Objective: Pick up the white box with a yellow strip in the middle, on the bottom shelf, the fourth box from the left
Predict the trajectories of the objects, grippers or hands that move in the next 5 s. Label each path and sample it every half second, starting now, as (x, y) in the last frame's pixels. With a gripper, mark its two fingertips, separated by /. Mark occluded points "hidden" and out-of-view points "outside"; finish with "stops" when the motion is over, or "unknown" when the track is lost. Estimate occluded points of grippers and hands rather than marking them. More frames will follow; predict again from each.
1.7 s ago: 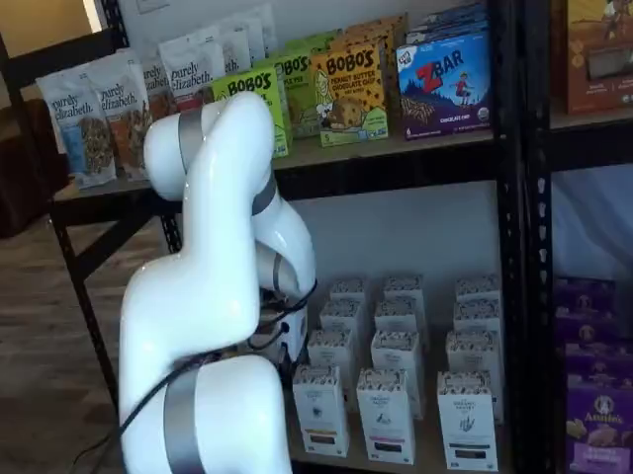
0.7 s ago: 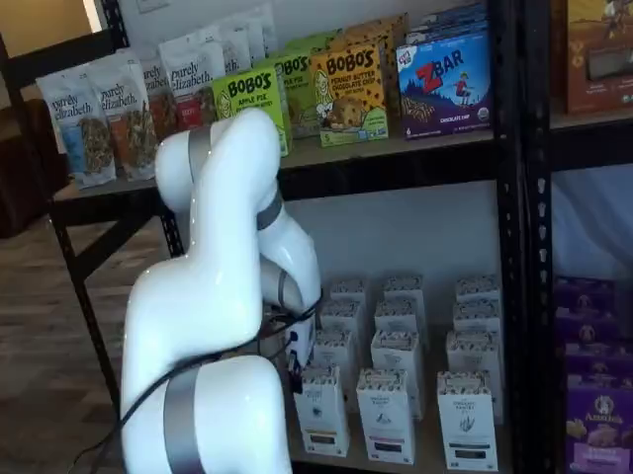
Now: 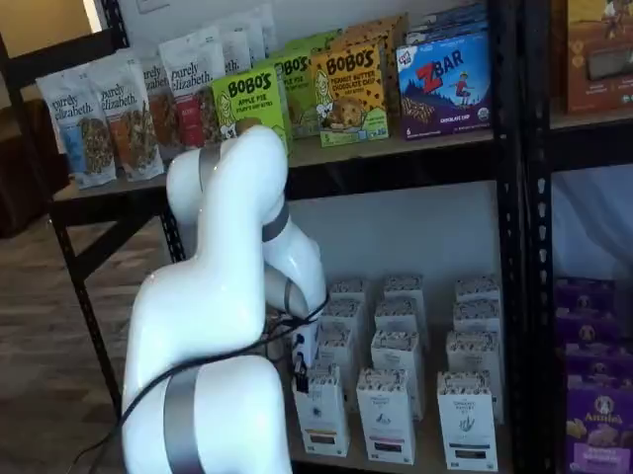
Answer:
gripper: (303, 381)/(312, 350) (310, 381)/(318, 351) (312, 383)/(320, 354) (313, 385)/(321, 357) (315, 387)/(323, 358) (317, 389)/(325, 360) (316, 392)/(324, 363) (316, 393)/(324, 364) (316, 393)/(323, 369) stops

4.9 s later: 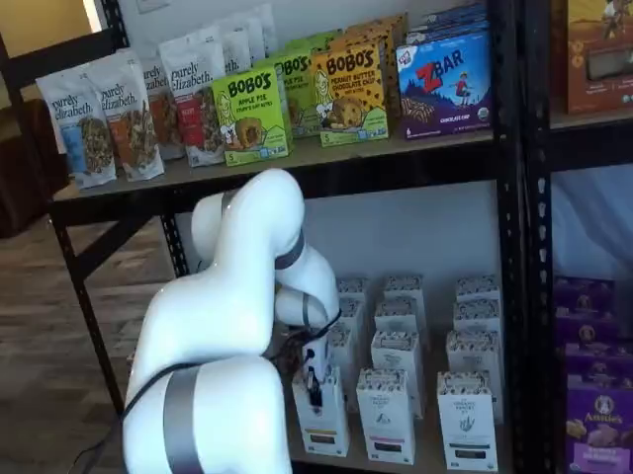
white box with yellow strip: (321, 411) (319, 411) (316, 412) (314, 411) (312, 411) (307, 415) (301, 420) (295, 426) (291, 431) (289, 430) (286, 416)
gripper: (317, 391)/(322, 372) (315, 393)/(320, 373) (310, 393)/(316, 373) (308, 392)/(313, 375) (307, 391)/(312, 373) (302, 394)/(308, 376) (293, 400)/(298, 381) (285, 410)/(291, 390) (280, 416)/(286, 396) (277, 412)/(284, 390) (273, 393)/(280, 373)

